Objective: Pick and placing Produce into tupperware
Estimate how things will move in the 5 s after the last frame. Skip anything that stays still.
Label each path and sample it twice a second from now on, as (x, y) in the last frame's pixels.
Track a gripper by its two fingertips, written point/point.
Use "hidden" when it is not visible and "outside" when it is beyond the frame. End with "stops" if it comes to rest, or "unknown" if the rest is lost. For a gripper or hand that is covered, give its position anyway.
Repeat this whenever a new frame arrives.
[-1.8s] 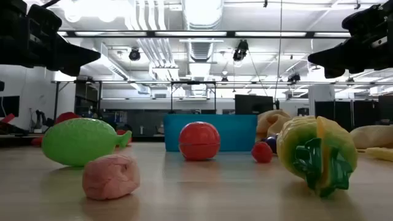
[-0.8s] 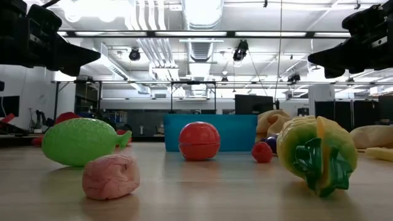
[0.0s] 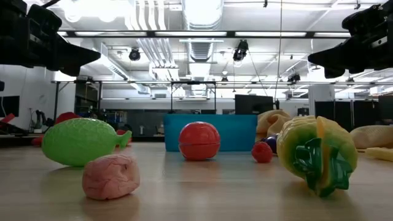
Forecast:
robot's left gripper: (97, 61)/(97, 61) (97, 61)/(97, 61) (97, 61)/(97, 61) (97, 61)/(97, 61) (97, 56)/(97, 56) (101, 27)/(101, 27) (110, 17)/(107, 13) (115, 15)/(112, 10) (114, 11)/(111, 5) stops
robot's right gripper: (308, 60)/(308, 60) (308, 60)/(308, 60) (308, 60)/(308, 60) (308, 60)/(308, 60) (308, 59)/(308, 59) outside outside outside (350, 33)/(357, 38) (370, 90)/(383, 88) (380, 133)/outside

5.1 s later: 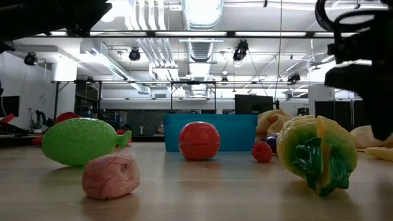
yellow toy corn piece: (382, 153) (384, 154) (385, 154) (357, 132) (321, 104) (285, 76) (255, 36) (221, 23) (220, 65) (227, 103) (229, 112)
robot's right gripper: (383, 140)/outside (375, 160)/outside (381, 162)/outside (391, 162)/outside (328, 135)/(328, 135) (273, 79)/(273, 79) (245, 39)/(245, 39) (209, 16)/(209, 16) (210, 76)/(210, 76) (221, 109)/(222, 109) (220, 111)/(220, 111)

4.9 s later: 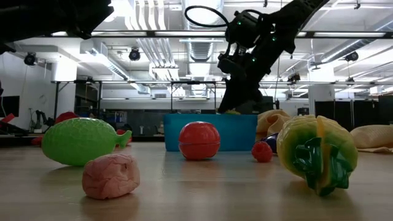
purple toy eggplant: (274, 144) (274, 144) (274, 144) (274, 144) (274, 144) (274, 144) (274, 144) (274, 144) (272, 144) (271, 144) (266, 135)
robot's right gripper: (220, 112)/(220, 112) (220, 112)/(221, 112) (213, 92)/(219, 98) outside/(256, 10) outside/(289, 15) (276, 76)/(284, 86) (266, 128)/(282, 130) (274, 157)/(289, 153) (277, 156)/(286, 153) (278, 153)/(285, 151) (271, 139)/(277, 138)

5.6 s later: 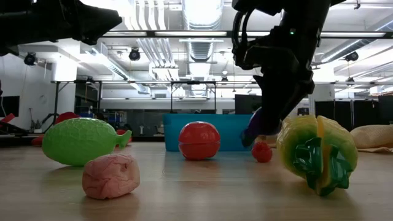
purple toy eggplant: (259, 125) (250, 101) (219, 81) (223, 100) (229, 115) hidden hidden hidden hidden hidden hidden
robot's right gripper: (264, 130)/(269, 129) (253, 104)/(258, 105) (221, 84)/(226, 85) (225, 102)/(230, 102) (228, 120)/(232, 119) (227, 121)/(234, 119) (217, 102)/(226, 101) (228, 18)/(232, 31) (253, 72)/(250, 79) (262, 126)/(258, 123) (258, 152)/(255, 145)

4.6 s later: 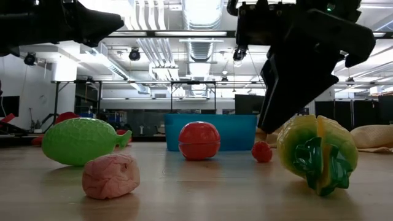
red toy raspberry: (262, 152) (262, 152) (262, 152) (260, 152) (223, 83) (222, 103) (226, 112) hidden hidden hidden hidden
robot's right gripper: (264, 132)/(260, 128) (259, 158)/(256, 150) (260, 163)/(257, 155) (260, 159)/(258, 156) (220, 86)/(223, 85) (220, 107)/(223, 106) (224, 114)/(227, 114) (224, 115)/(229, 113) (225, 66)/(230, 72) outside outside

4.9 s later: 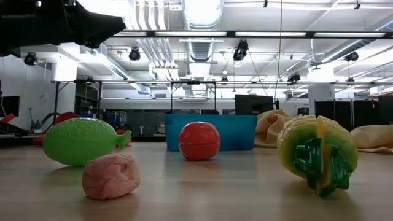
small orange-pink toy fruit: hidden hidden hidden hidden hidden hidden hidden (336, 1) hidden (280, 54) (243, 95)
robot's right gripper: outside outside outside outside outside outside (359, 65)/(362, 68) outside (345, 3)/(339, 8) (261, 53)/(260, 54) (230, 96)/(230, 97)

